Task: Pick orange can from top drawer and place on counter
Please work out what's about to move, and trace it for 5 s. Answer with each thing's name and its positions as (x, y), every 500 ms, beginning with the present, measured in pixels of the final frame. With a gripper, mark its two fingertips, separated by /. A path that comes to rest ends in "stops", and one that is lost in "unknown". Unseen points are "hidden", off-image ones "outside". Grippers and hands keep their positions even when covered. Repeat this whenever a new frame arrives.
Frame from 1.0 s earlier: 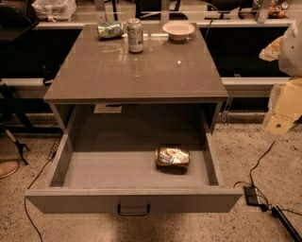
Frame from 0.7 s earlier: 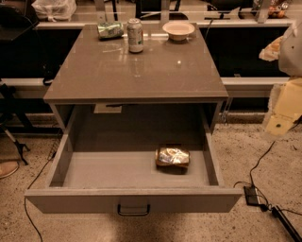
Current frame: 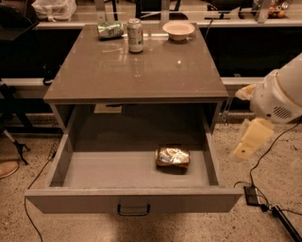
orange can: (173, 157) (173, 157) (173, 157) (173, 157) (173, 157) (173, 157) (173, 155) (173, 153) (179, 149) (197, 139) (202, 134)
robot gripper with yellow fingers: (235, 158)/(236, 94) (201, 166)/(209, 110) (174, 169)/(185, 117) (158, 169)/(171, 122) (164, 170)/(176, 122) (169, 169)/(180, 126) (171, 166)/(179, 134) (173, 164)/(177, 141) (179, 160)/(183, 140) (198, 153)/(203, 130) (204, 149)/(210, 125)

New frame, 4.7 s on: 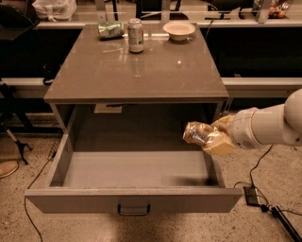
orange can: (203, 135) (202, 133) (202, 115) (197, 80) (187, 63) (173, 54) (164, 52) (158, 55) (155, 58) (153, 60) (154, 61)
robot gripper with yellow fingers: (205, 150)/(210, 126) (204, 148)/(209, 124) (204, 130)/(209, 106) (200, 97)/(206, 70) (189, 79)/(195, 53) (175, 68)/(181, 44) (166, 66)/(172, 44) (159, 67)/(165, 47) (155, 69)/(162, 50) (154, 71)/(160, 52) (153, 71)/(160, 53)

